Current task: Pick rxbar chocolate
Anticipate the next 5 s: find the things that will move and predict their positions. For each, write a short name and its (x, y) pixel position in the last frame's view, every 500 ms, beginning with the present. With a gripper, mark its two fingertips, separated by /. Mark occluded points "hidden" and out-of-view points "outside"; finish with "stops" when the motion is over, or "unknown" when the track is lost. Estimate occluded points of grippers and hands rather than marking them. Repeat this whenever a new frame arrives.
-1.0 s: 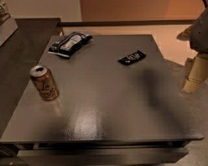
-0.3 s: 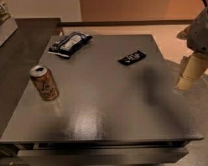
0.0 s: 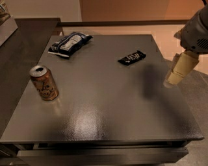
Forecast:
robot gripper: (167, 85)/(175, 36) (158, 77)/(171, 35) (151, 70)/(164, 35) (144, 68)/(159, 38) (138, 67)/(154, 40) (134, 66)/(150, 42) (132, 67)/(147, 43) (131, 67)/(144, 45) (130, 65)/(139, 50) (131, 63)/(137, 51) (131, 61)/(136, 53)

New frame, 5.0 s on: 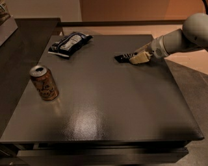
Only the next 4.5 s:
robot gripper: (131, 61)/(136, 53) (131, 61)/(136, 53) (131, 61)/(136, 53) (131, 61)/(136, 53) (131, 61)/(136, 53) (131, 61)/(136, 53) (131, 58)/(135, 51) (131, 53)/(132, 48) (130, 52)/(130, 46) (130, 51)/(130, 46)

